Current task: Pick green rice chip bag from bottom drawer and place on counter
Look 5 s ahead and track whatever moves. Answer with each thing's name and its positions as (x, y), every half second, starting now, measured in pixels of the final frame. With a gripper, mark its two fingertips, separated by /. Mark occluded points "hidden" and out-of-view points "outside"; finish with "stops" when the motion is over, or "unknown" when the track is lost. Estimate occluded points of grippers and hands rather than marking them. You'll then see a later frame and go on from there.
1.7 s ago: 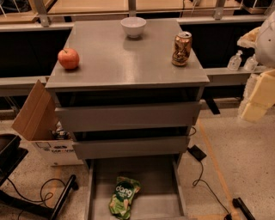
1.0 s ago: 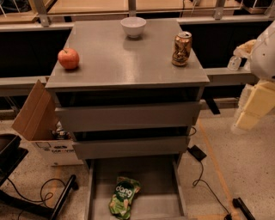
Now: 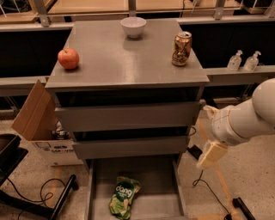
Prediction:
robot gripper with cream fingers: (204, 108)/(200, 167) (196, 111)/(191, 168) (179, 125)/(175, 177) (159, 143)/(156, 191) (152, 148)/(149, 194) (143, 153)/(143, 197) (132, 160)/(136, 201) (122, 166)/(132, 204) (118, 171)/(133, 205) (115, 176)/(132, 205) (112, 181)/(131, 205)

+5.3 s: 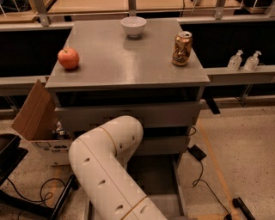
green rice chip bag: hidden hidden hidden (124, 198) (121, 198) (116, 186) (112, 174) (121, 177) (130, 176) (141, 177) (150, 181)
robot gripper with cream fingers: (110, 185)/(131, 205) (112, 188)/(130, 204) (113, 191)/(129, 203) (115, 194)/(127, 201) (116, 195)/(122, 199) (113, 184)/(119, 189) (110, 174)/(115, 179) (118, 177)/(124, 182) (127, 175)/(132, 180) (138, 174)/(143, 179) (149, 177)/(154, 181)

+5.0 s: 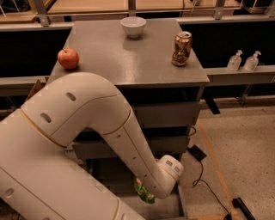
green rice chip bag: (150, 181) (147, 178) (141, 171) (161, 164) (180, 158) (198, 154) (201, 150) (205, 130) (228, 118) (237, 105) (246, 93)
robot gripper with cream fingers: (149, 177)/(154, 181) (147, 174)/(152, 179) (140, 168)/(145, 173) (159, 161)/(164, 166) (178, 155)/(183, 159) (196, 151)/(201, 156) (199, 147)/(204, 151) (202, 127)/(207, 132) (221, 112)/(226, 119) (231, 100)/(236, 107) (241, 88)/(245, 95)

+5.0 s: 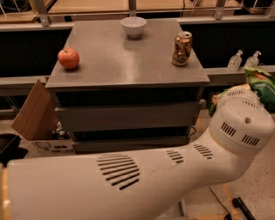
green rice chip bag: (246, 93) (217, 73) (188, 52) (189, 49) (177, 31) (155, 11) (134, 9) (126, 12) (124, 17) (122, 21) (119, 22)
robot gripper with cream fingers: (241, 88)/(245, 95) (211, 67)/(216, 75) (182, 46)/(186, 54) (185, 43)/(189, 51) (173, 27)/(177, 36) (150, 9)/(155, 17) (134, 1)/(138, 9) (126, 3)/(131, 14) (125, 5)/(129, 20) (123, 4)/(127, 24) (119, 2)/(124, 27)

